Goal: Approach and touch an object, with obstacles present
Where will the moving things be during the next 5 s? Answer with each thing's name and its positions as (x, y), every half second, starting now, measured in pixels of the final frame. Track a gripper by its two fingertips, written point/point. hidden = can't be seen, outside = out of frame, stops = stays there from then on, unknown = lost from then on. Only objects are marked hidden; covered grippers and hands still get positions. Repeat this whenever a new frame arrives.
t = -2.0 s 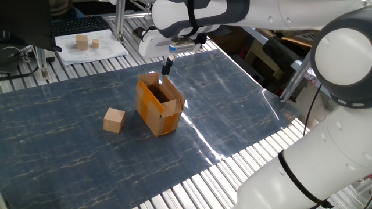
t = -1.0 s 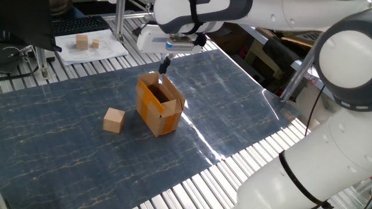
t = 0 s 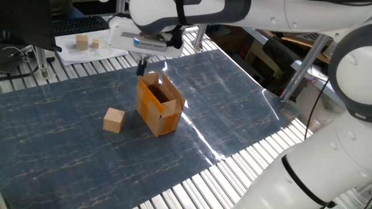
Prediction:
gripper: (140, 74)/(140, 74) (138, 75)/(138, 75) (138, 75)/(138, 75) (138, 75)/(138, 75) (138, 75)/(138, 75) (137, 76)/(137, 76) (135, 78)/(135, 78) (127, 87)/(127, 87) (119, 98)/(119, 98) (114, 105)/(114, 105) (111, 113)/(111, 113)

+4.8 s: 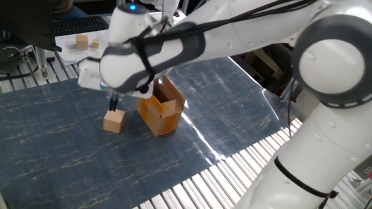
gripper: (112, 109)/(112, 109) (111, 115)/(111, 115) (110, 120)/(110, 120) (109, 122)/(109, 122) (110, 122)/(110, 122) (110, 122)/(110, 122) (110, 122)/(110, 122) stops

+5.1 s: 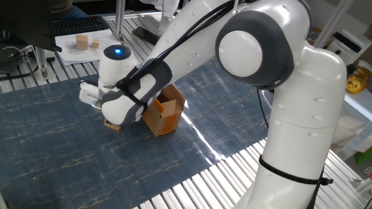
gripper: (109, 123)/(109, 123) (109, 123)/(109, 123) (110, 123)/(110, 123) (116, 119)/(116, 119) (124, 115)/(124, 115) (130, 113)/(130, 113) (129, 113)/(129, 113) (129, 112)/(129, 112) (130, 110)/(130, 110) (137, 100)/(137, 100) (155, 87)/(155, 87)

